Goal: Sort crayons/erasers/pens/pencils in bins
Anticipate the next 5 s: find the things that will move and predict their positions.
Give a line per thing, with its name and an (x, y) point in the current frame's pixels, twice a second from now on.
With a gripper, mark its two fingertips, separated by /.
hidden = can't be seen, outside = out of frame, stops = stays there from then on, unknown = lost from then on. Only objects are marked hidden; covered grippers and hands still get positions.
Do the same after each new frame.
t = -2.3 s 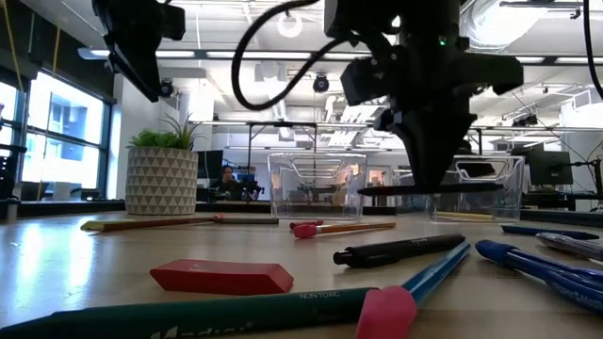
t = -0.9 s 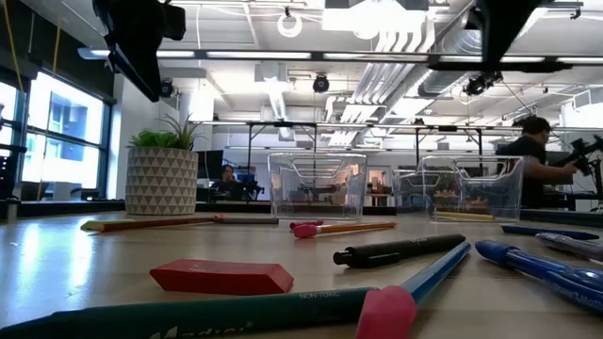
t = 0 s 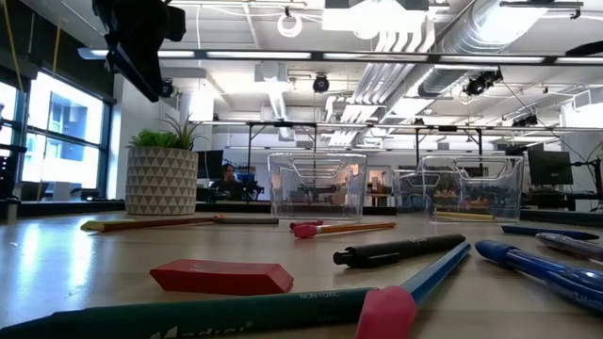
robot's left gripper: (156, 102)/(161, 97) (155, 102)/(162, 97) (169, 97)/(176, 91) (175, 99)/(186, 91) (177, 127)/(187, 122) (170, 145)/(180, 142) (165, 162)/(174, 161) (209, 157)/(222, 150) (230, 153)/(241, 147) (249, 141)/(255, 136) (260, 165)/(260, 166)

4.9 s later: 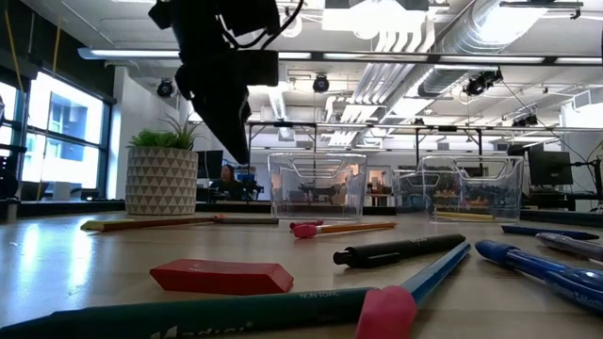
gray crayon: (247, 221) (247, 221) (247, 221) (247, 221) (247, 221) (248, 221) (245, 213) (273, 160) (302, 104) (301, 99) (303, 120)
robot's left gripper: (252, 166)/(252, 166) (253, 188)/(254, 191) (245, 206)/(247, 211) (243, 215)/(244, 220) (240, 229)/(242, 233) (241, 233)/(241, 233) (239, 224)/(239, 224) (272, 169)/(272, 169) (301, 109)/(301, 109) (296, 103)/(296, 102) (295, 119)/(295, 119)
robot's right gripper: outside outside outside outside outside outside outside outside (566, 81)/(580, 91) (463, 91)/(475, 98) (439, 89)/(447, 94)

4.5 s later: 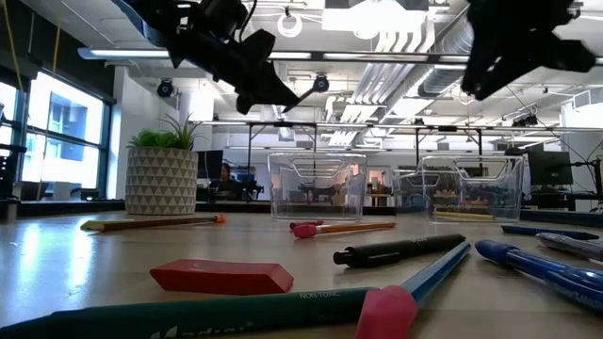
gray crayon: (301, 99) (303, 120) (298, 151) (293, 168) (295, 171) (301, 198) (304, 213) stops
robot's left gripper: (296, 103)/(296, 102) (295, 119)/(295, 119) (296, 152)/(297, 152) (290, 166)/(290, 166) (293, 169)/(293, 169) (292, 171)/(295, 170) (291, 164)/(294, 163) (287, 119)/(289, 118) (256, 125)/(259, 123) (239, 141)/(242, 140) (219, 154)/(221, 153)
robot's right gripper: (463, 91)/(475, 98) (439, 89)/(447, 94) (440, 100)/(448, 102) (441, 101)/(448, 103) (441, 101)/(448, 103) (441, 102)/(448, 104) (432, 97)/(438, 99) (393, 64)/(398, 68) (374, 71)/(375, 74) (368, 97)/(365, 100) (379, 132)/(370, 134)

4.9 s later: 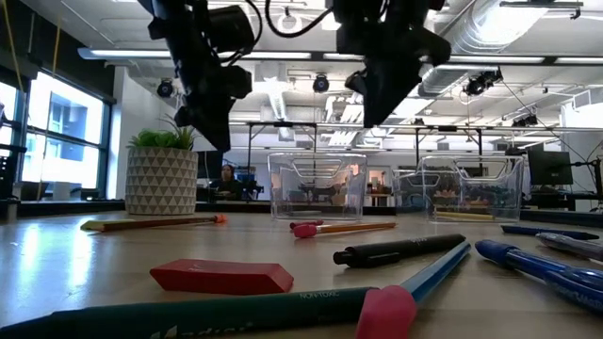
orange pencil with pink eraser cap: (343, 229) (343, 229) (343, 229) (345, 228) (351, 228) (363, 227) (370, 193) (373, 137) (389, 104) (414, 103) (435, 127)
robot's left gripper: (225, 153)/(228, 151) (209, 157)/(211, 157) stops
robot's right gripper: (377, 124)/(370, 126) (378, 161)/(367, 162) (363, 193)/(352, 192) (367, 225)/(355, 222) (373, 238)/(361, 235) (376, 237)/(375, 237) (379, 196)/(379, 196) (374, 133)/(374, 133) (383, 98)/(383, 98) (411, 100)/(411, 100) (434, 124)/(434, 124)

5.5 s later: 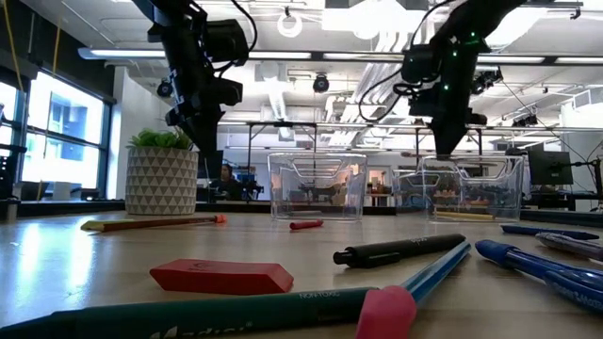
orange pencil with pink eraser cap: (447, 158) (451, 181) (455, 200) (457, 204) (459, 215) stops
robot's left gripper: (209, 157)/(212, 157) (212, 157)/(215, 156) (216, 156)/(218, 155) (216, 156)/(218, 155) (215, 156)/(218, 155) (205, 159)/(214, 156) (189, 159)/(198, 156) (162, 154)/(171, 149) (122, 189)/(131, 189) (115, 216)/(124, 218) (118, 233)/(127, 236)
robot's right gripper: (441, 159)/(441, 159) (446, 190)/(446, 190) (451, 201)/(451, 201) (450, 201)/(452, 201) (445, 191)/(449, 190) (439, 149)/(443, 149) (434, 130)/(438, 131) (429, 123)/(432, 125) (430, 118)/(433, 120) stops

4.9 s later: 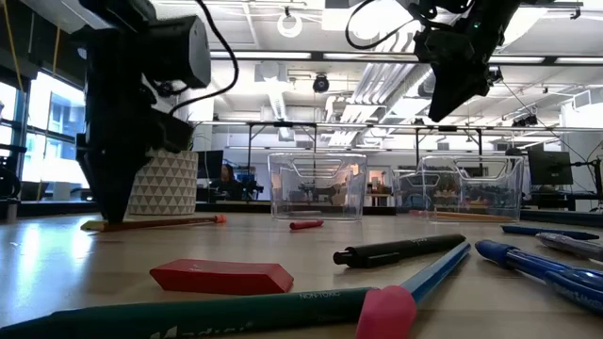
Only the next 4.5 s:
yellow eraser: (106, 225) (108, 214) (110, 204) (112, 193) (82, 100) (26, 44) hidden hidden hidden hidden
robot's left gripper: (120, 227)/(128, 230) (117, 235)/(124, 238) (121, 235)/(125, 236) (128, 204)/(131, 202) (102, 113)/(105, 105) (28, 26)/(31, 13) outside outside outside outside

